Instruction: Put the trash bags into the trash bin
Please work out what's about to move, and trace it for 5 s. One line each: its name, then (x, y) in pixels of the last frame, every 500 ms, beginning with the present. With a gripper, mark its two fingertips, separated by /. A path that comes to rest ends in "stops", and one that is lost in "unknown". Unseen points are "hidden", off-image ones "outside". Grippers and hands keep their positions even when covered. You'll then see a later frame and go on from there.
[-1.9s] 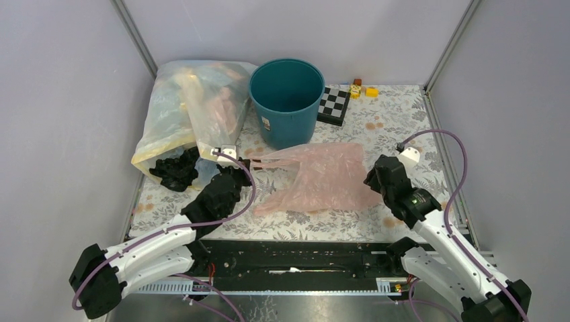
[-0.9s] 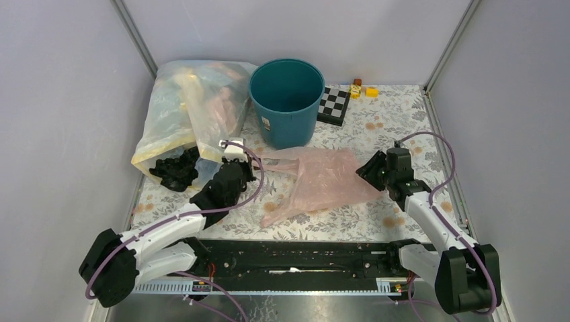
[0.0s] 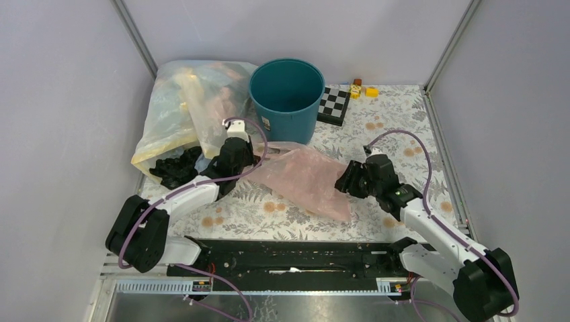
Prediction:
robot's left gripper: (252, 147)/(252, 147) (255, 145)/(255, 145) (256, 145)/(256, 145) (257, 145)/(257, 145) (258, 145)/(258, 145) (258, 145)/(258, 145) (259, 145)/(259, 145) (259, 145)/(259, 145) (240, 144)/(240, 144) stops
robot's right gripper: (334, 184)/(343, 187) (356, 184)/(361, 187) (349, 182)/(354, 188) (339, 173)/(345, 180) (335, 169)/(343, 179) (336, 166)/(343, 174) (334, 167)/(340, 174) (337, 169)/(337, 169) (371, 168)/(371, 168) (390, 167)/(390, 167) (364, 177)/(372, 184)

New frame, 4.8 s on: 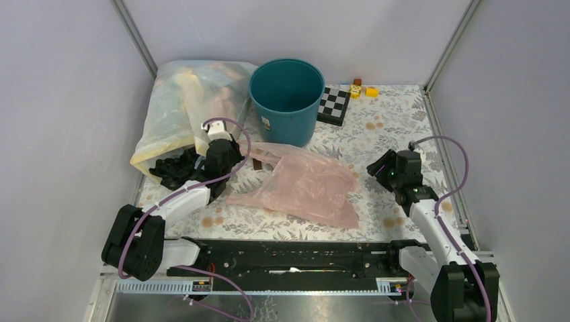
pink trash bag: (305, 186) (305, 186) (305, 183) (303, 180) (310, 178) (322, 174) (322, 160) (294, 117) (262, 88) (247, 86) (244, 91)
robot's left gripper: (237, 144)/(237, 144) (238, 144)/(238, 144) (239, 145)/(239, 145) (240, 145)/(240, 145) (241, 146)/(241, 146) (237, 142)/(237, 142) (232, 140)/(232, 140) (192, 91)/(192, 91) (163, 34)/(163, 34) (158, 39)/(158, 39) (197, 40)/(197, 40)
robot's right gripper: (368, 167)/(379, 176) (357, 184)/(366, 191) (352, 181)/(361, 187) (344, 176)/(357, 182) (344, 173)/(345, 173) (379, 156)/(379, 156) (383, 132)/(383, 132) (364, 84)/(364, 84) (325, 34)/(325, 34) (295, 61)/(303, 62) (303, 51)/(325, 51)

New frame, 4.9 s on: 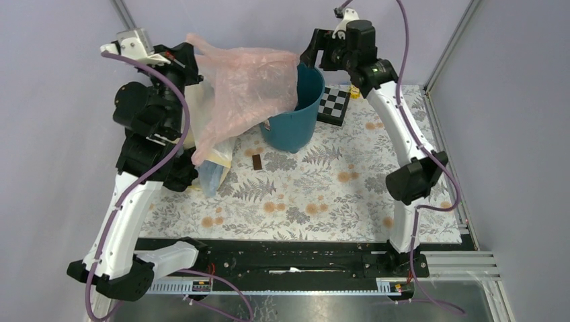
pink trash bag: (243, 91) (247, 90) (253, 92) (266, 85) (270, 80) (268, 78) (267, 78) (268, 79) (273, 82) (277, 89) (281, 95)
robot's left gripper: (190, 40)/(190, 40) (214, 31)/(214, 31) (265, 41)/(265, 41) (289, 40)/(289, 40) (277, 17)/(277, 17) (263, 13)/(263, 13) (262, 24)/(262, 24) (247, 20)/(247, 20) (236, 27)/(236, 27) (219, 51)/(219, 51) (212, 59)/(212, 59)
robot's right gripper: (300, 58)/(321, 58) (299, 49)/(303, 48) (284, 70)/(284, 70) (288, 89)/(290, 88) (281, 90)/(300, 87) (255, 100)/(275, 106) (234, 105)/(251, 116) (247, 106)/(247, 106) (312, 89)/(312, 89) (339, 104)/(339, 104) (322, 127)/(343, 126)

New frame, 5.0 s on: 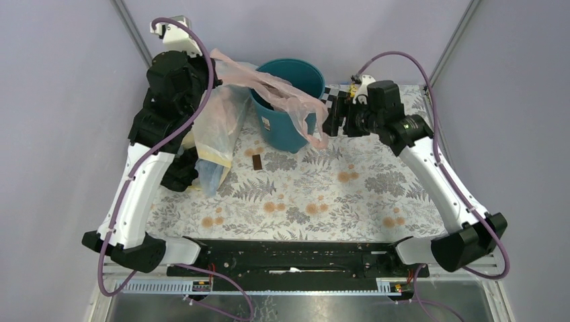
pink trash bag: (281, 95) (282, 95) (282, 95) (283, 100) (280, 103) (280, 100) (284, 97) (287, 95) (287, 102) (289, 115) (293, 118)
teal trash bin: (287, 104) (287, 104) (287, 104) (287, 104) (287, 104) (287, 104) (287, 104) (288, 104) (289, 110) (292, 123) (294, 128)
robot's left gripper: (213, 60)/(213, 60) (220, 62)/(220, 62) (218, 62)/(218, 62) (205, 78)/(205, 78) (205, 108)/(205, 108) (215, 85)/(215, 85) (240, 79)/(240, 79) (260, 87)/(260, 87) (266, 88)/(266, 88) (276, 104)/(276, 104) (277, 107)/(277, 107)
robot's right gripper: (321, 128)/(343, 127) (316, 128)/(335, 123) (319, 129)/(324, 129) (344, 125)/(344, 125) (346, 117)/(347, 117) (348, 101)/(353, 102) (337, 105)/(347, 106) (325, 100)/(337, 102) (320, 107)/(329, 109) (322, 130)/(331, 131) (325, 138)/(330, 139)

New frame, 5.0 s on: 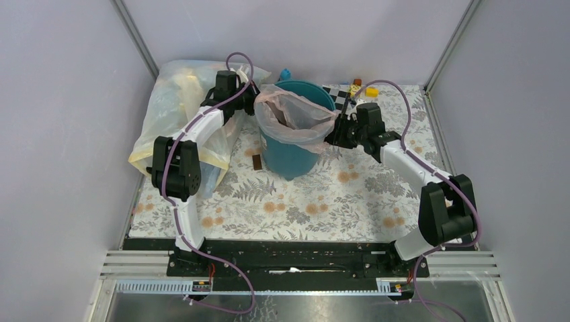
robot's left gripper: (277, 107)/(277, 107) (276, 112)/(276, 112) (277, 112)/(277, 112) (270, 103)/(270, 103) (269, 104)/(269, 104) (267, 101)/(267, 101) (268, 105)/(268, 105) (270, 108)/(270, 108) (271, 117)/(271, 117) stops
robot's right gripper: (324, 140)/(330, 141) (328, 139)/(342, 140) (341, 124)/(363, 124) (319, 99)/(333, 95) (303, 113)/(313, 109) (304, 109)/(309, 107) (313, 92)/(313, 92) (327, 89)/(327, 89) (327, 98)/(327, 98) (328, 99)/(346, 100) (347, 110)/(368, 112)

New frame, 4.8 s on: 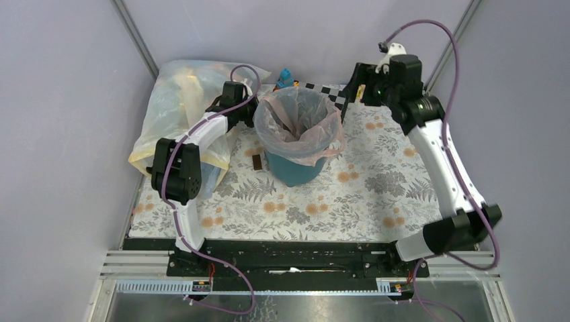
robot's left gripper: (272, 121)/(272, 121) (272, 120)/(272, 120) (272, 122)/(272, 122) (271, 129)/(271, 129) (270, 132)/(270, 132) (251, 124)/(261, 118) (245, 127)/(253, 122) (255, 139)/(260, 136) (238, 132)/(244, 127) (257, 136)/(261, 131) (264, 136)/(264, 136)
robot's right gripper: (343, 91)/(367, 93) (338, 140)/(353, 141) (336, 148)/(342, 149) (334, 160)/(335, 160) (331, 164)/(334, 165) (334, 152)/(348, 154) (337, 150)/(352, 151) (338, 150)/(353, 151) (338, 151)/(353, 153) (338, 152)/(353, 153) (336, 155)/(351, 157)

